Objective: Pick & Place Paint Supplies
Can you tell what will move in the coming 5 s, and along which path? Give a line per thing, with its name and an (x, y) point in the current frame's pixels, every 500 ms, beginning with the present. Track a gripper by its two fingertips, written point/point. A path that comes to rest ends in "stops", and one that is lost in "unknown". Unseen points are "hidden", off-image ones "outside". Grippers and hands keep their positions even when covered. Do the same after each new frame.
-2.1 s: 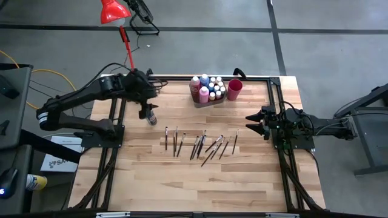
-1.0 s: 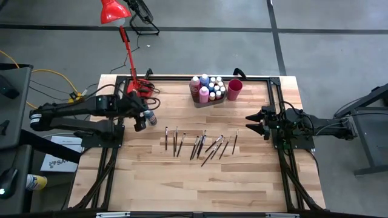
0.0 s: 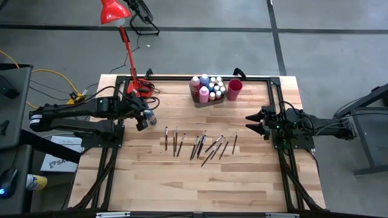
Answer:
gray-blue paint bottle: (151, 117) (152, 116) (174, 106) (188, 94) (195, 89) (197, 92) stops
robot's left gripper: (147, 106)/(150, 113) (150, 107)/(152, 111) (169, 98)/(171, 102) (185, 86)/(187, 91) (195, 82)/(197, 86) (197, 86)/(199, 90) (199, 88)/(201, 92) (198, 81)/(201, 92) (198, 74)/(200, 85) (188, 79)/(190, 91) (167, 92)/(170, 104)
robot's right gripper: (245, 125)/(245, 118) (245, 125)/(245, 118) (245, 125)/(245, 118) (245, 125)/(245, 118) (245, 125)/(245, 118) (245, 125)/(245, 118) (245, 125)/(245, 118) (245, 125)/(245, 118) (245, 125)/(245, 118) (246, 120)/(246, 116) (239, 117)/(242, 118)

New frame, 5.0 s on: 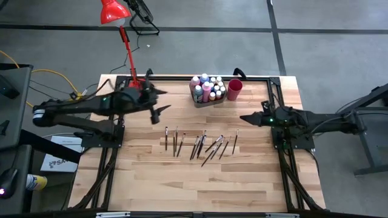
thin black paintbrush: (235, 142) (235, 142) (235, 142) (235, 142) (235, 142) (235, 142) (236, 142) (237, 142) (233, 139) (229, 104) (231, 89)
robot's left gripper: (167, 92)/(170, 104) (151, 99)/(154, 110) (149, 99)/(152, 111) stops
robot's right gripper: (239, 117)/(242, 118) (242, 124)/(251, 126) (236, 131)/(246, 133) (234, 129)/(244, 131) (237, 129)/(244, 131) (238, 130)/(243, 131) (239, 130)/(242, 131) (240, 131)/(240, 131) (236, 126)/(236, 126) (233, 90)/(233, 90) (241, 65)/(241, 65)

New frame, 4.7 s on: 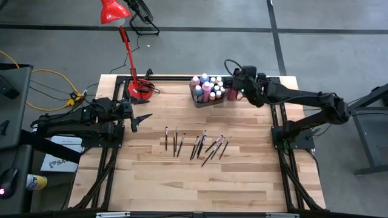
thin black paintbrush: (225, 148) (225, 148) (225, 148) (225, 148) (225, 148) (225, 148) (225, 148) (226, 148) (226, 148) (229, 131) (232, 113)
robot's right gripper: (237, 72)/(237, 72) (238, 66)/(239, 66) (235, 71)/(236, 71) (231, 83)/(236, 82) (233, 113)/(238, 113) (230, 128)/(235, 129) (229, 134)/(234, 135) (230, 137)/(235, 138) (230, 139)/(233, 140) (231, 138)/(231, 138) (233, 123)/(233, 123)

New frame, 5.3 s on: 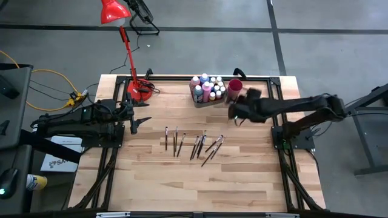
thin black paintbrush: (233, 104) (233, 96) (232, 88) (232, 89) hidden hidden hidden hidden hidden hidden hidden
robot's right gripper: (240, 97)/(240, 97) (243, 63)/(243, 63) (236, 68)/(236, 68) (235, 71)/(235, 71) (231, 78)/(236, 77) (224, 90)/(228, 90) (220, 116)/(224, 118) (222, 132)/(227, 134) (223, 139)/(228, 141) (224, 134)/(229, 137) (225, 136)/(230, 138)

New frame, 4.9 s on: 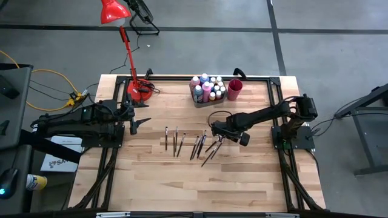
black paintbrush with silver ferrule: (218, 148) (217, 148) (216, 148) (216, 149) (216, 147) (222, 130) (232, 102) (237, 93) (241, 86) (235, 89) hidden
robot's right gripper: (225, 135)/(230, 137) (226, 136)/(230, 138) (224, 139)/(229, 141) (227, 140)/(227, 140) (228, 137)/(228, 137) (229, 126)/(229, 126) (241, 95)/(241, 95) (244, 72)/(244, 72) (245, 71)/(245, 71) (235, 78)/(236, 78) (223, 111)/(225, 111)

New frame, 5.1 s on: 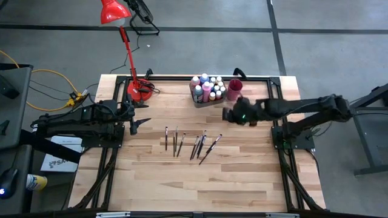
black paintbrush with dark bristles: (214, 144) (214, 144) (214, 144) (214, 144) (215, 145) (216, 145) (222, 124) (228, 104) (234, 87) (236, 83) (235, 86)
long black paintbrush: (208, 154) (208, 154) (208, 154) (209, 156) (213, 162) (216, 168) (221, 179) (226, 189) (227, 194) stops
robot's right gripper: (225, 118)/(227, 118) (221, 132)/(228, 135) (219, 132)/(225, 135) (218, 136)/(223, 138) (221, 135)/(223, 136) (221, 133)/(221, 133) (222, 116)/(222, 116) (234, 91)/(234, 91) (242, 70)/(242, 70) (240, 64)/(240, 64) (237, 64)/(237, 63)

